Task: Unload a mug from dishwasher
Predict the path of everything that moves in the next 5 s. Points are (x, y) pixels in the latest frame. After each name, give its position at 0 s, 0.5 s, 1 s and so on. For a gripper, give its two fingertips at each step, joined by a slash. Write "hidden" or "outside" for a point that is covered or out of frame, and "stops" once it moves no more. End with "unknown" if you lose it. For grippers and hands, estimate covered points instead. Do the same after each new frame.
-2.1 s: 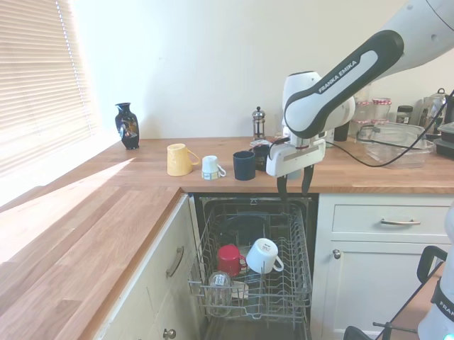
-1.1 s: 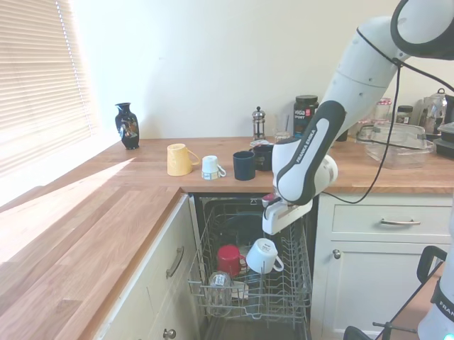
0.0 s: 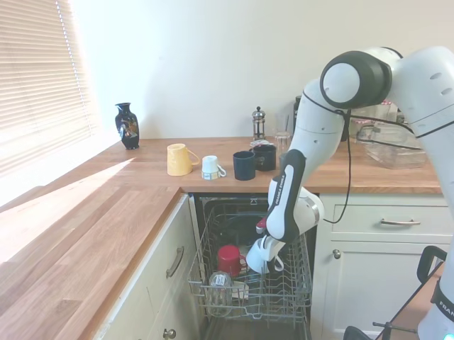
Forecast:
white mug: (264, 256) (263, 256) (260, 255) (259, 252) (259, 248) (260, 245) (260, 242) (260, 243) (259, 243) (267, 243) (276, 243)
clear drinking glass: (219, 293) (219, 293) (219, 292) (220, 288) (221, 284) (222, 281) (221, 281) (221, 283) (219, 290) stops
gripper: (282, 260)/(271, 274) (278, 264)/(268, 278) (278, 265)/(267, 279) (274, 265)/(266, 273) (272, 264)/(270, 266) (273, 262)/(271, 263) (274, 256)/(273, 258) (276, 252)/(274, 254) (276, 249)/(274, 251) (273, 243)/(272, 246) (273, 229)/(271, 231)

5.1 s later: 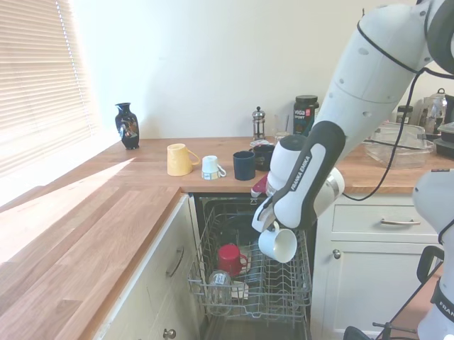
white mug: (277, 243) (271, 225) (286, 205) (286, 191) (281, 179) (276, 170) (272, 168) stops
gripper: (273, 227)/(271, 229) (268, 210)/(266, 211) (286, 189)/(283, 190) (287, 171)/(285, 172) (281, 160)/(279, 161) (275, 157)/(273, 158) (265, 157)/(263, 158) (264, 162)/(261, 163) stops

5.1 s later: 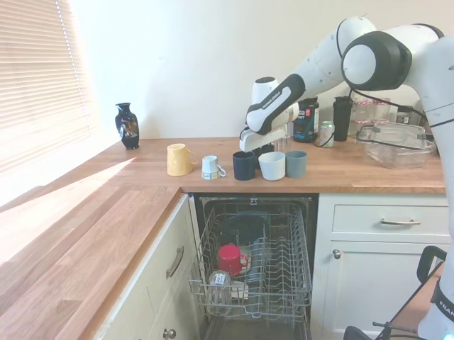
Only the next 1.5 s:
gripper: (264, 163)/(261, 164) (263, 162)/(261, 163) (267, 156)/(259, 160) (273, 143)/(257, 150)

